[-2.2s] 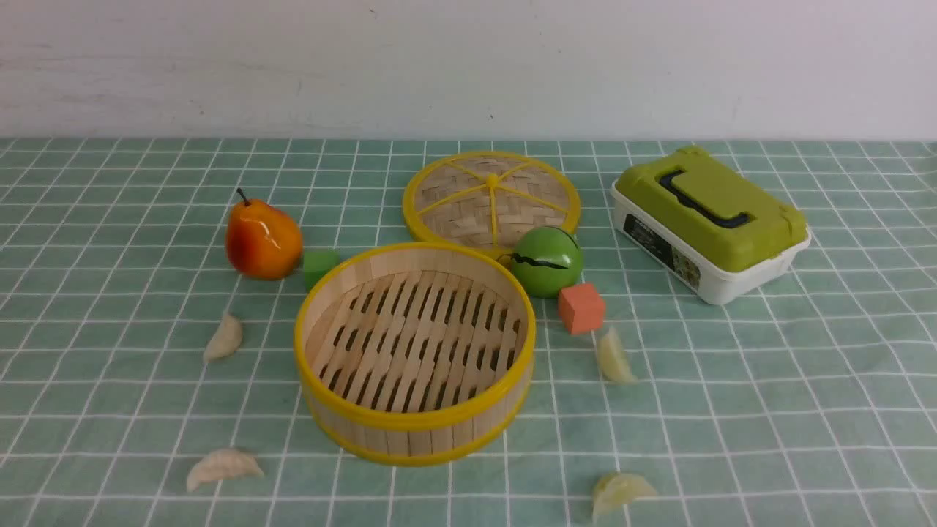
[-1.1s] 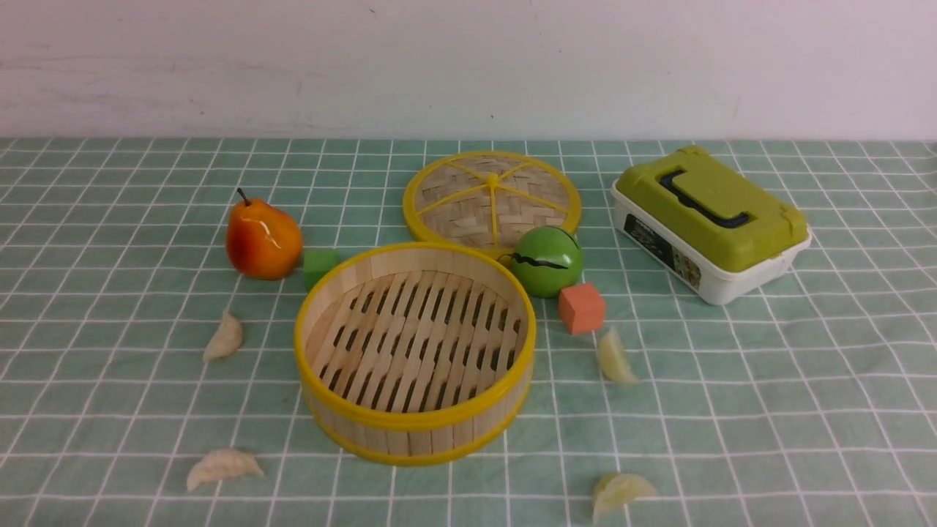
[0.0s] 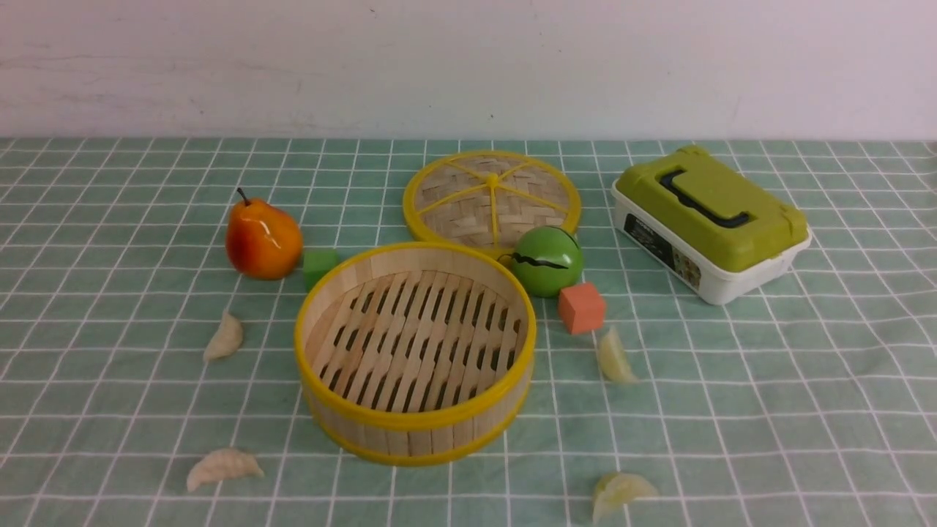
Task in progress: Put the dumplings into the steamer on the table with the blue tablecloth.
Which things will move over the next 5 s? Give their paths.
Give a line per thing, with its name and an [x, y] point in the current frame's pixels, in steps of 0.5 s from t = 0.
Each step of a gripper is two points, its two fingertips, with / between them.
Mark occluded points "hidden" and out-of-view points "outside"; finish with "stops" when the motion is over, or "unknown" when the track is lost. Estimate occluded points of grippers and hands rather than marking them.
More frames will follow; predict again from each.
white dumpling: [224, 338] [224, 338] hidden [224, 338] [225, 327] [250, 286] [353, 304] [413, 315] stops
robot's left gripper: outside [155, 372]/[155, 372] [274, 369]/[274, 369] [226, 290]/[260, 288] [221, 343]/[248, 341] [260, 237]/[280, 231] [404, 308]/[423, 306] [394, 294]/[440, 292] [282, 136]/[286, 136] [48, 477]/[48, 477] [54, 501]/[54, 501]
robot's right gripper: outside outside outside outside outside outside outside outside [655, 393]/[680, 382] [592, 381]/[628, 368] [595, 372]/[621, 363]

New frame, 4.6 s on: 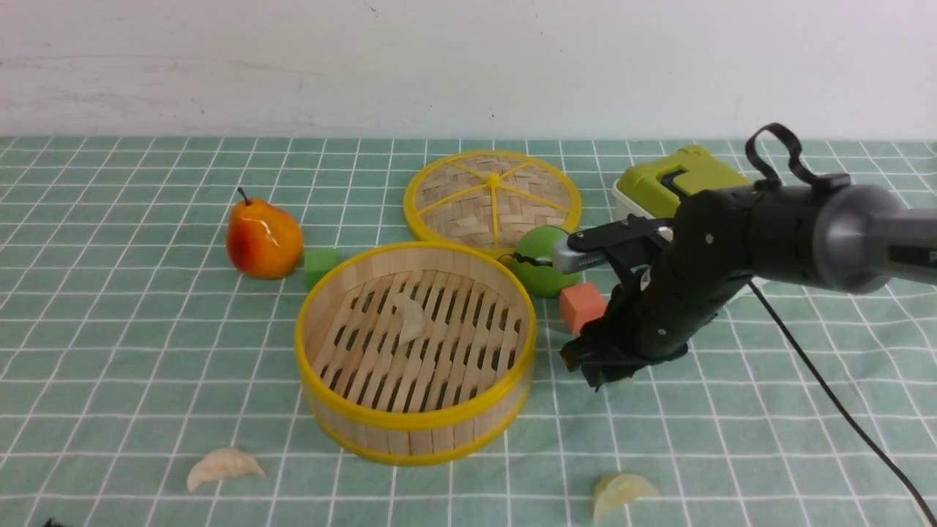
white dumpling: [224, 467] [224, 467] [224, 467] [224, 467] [224, 467] [224, 467] [224, 467] [224, 467] [224, 469] [224, 469] [251, 417]
robot's left gripper: outside [54, 500]/[54, 500] [53, 497]/[53, 497] [57, 497]/[57, 497] [58, 497]/[58, 497] [57, 496]/[59, 497] [92, 494]/[94, 494] [213, 452]/[242, 457] [223, 433]/[264, 471] [239, 462]/[260, 475] [246, 376]/[273, 378]
robot's right gripper: [589, 380]/[622, 368] [597, 371]/[622, 362] [584, 263]/[612, 256] [444, 307]/[468, 302] [426, 315]/[471, 309] [554, 145]/[589, 133] [753, 244]/[773, 231] [799, 493]/[799, 493] [777, 482]/[778, 482] [777, 482]/[778, 481] [774, 475]/[775, 474]

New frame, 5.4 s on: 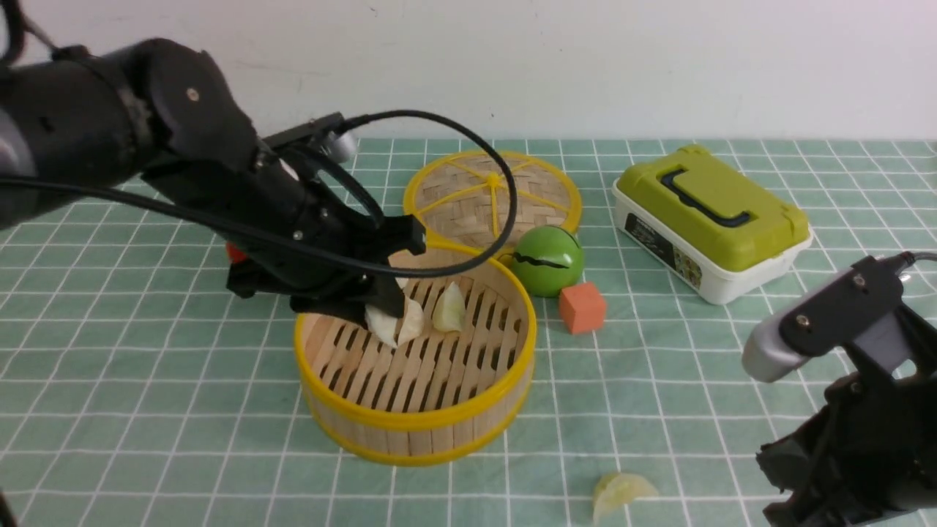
white dumpling: [382, 322] [398, 360] [404, 369] stops
pale green dumpling: [622, 492] [622, 492] [622, 492] [622, 492] [622, 492] [601, 463] [552, 387] [504, 310] [461, 343] [452, 360] [452, 360]
robot's left gripper: [380, 312]/[404, 306] [399, 356]/[421, 353] [383, 338]/[432, 332] [286, 209]/[286, 209] [145, 416]/[145, 416] [135, 430]/[135, 430] [134, 425]/[134, 425] [134, 413]/[134, 413] [135, 413]/[136, 413] [15, 411]/[17, 412] outside
robot's right gripper: [767, 463]/[769, 462] [765, 460]/[768, 459] [761, 455]/[764, 452] [632, 501]/[674, 492] [575, 495]/[634, 493] [589, 485]/[626, 473] [603, 475]/[620, 468] [492, 298]/[510, 292] [431, 351]/[464, 348] [586, 161]/[597, 155] outside

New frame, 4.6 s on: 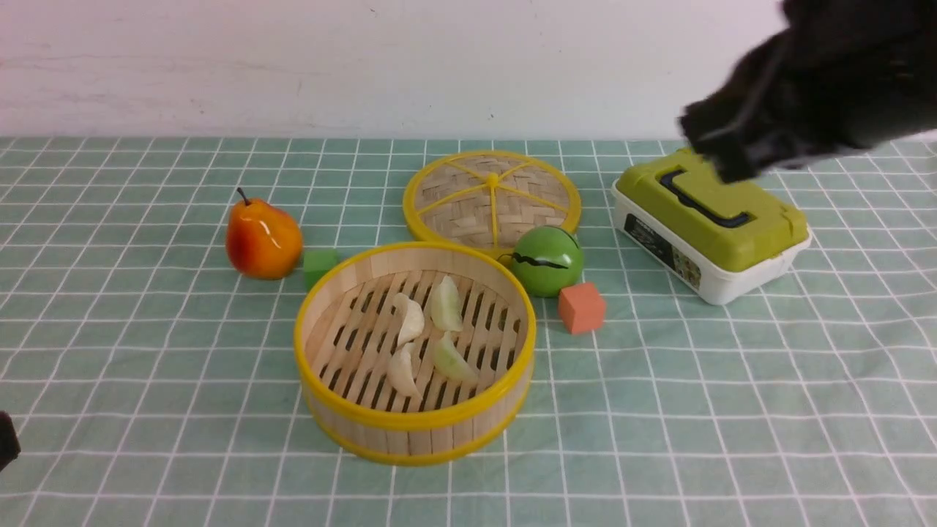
robot's right gripper: [702, 127]/[702, 127] outside outside outside outside outside outside stops

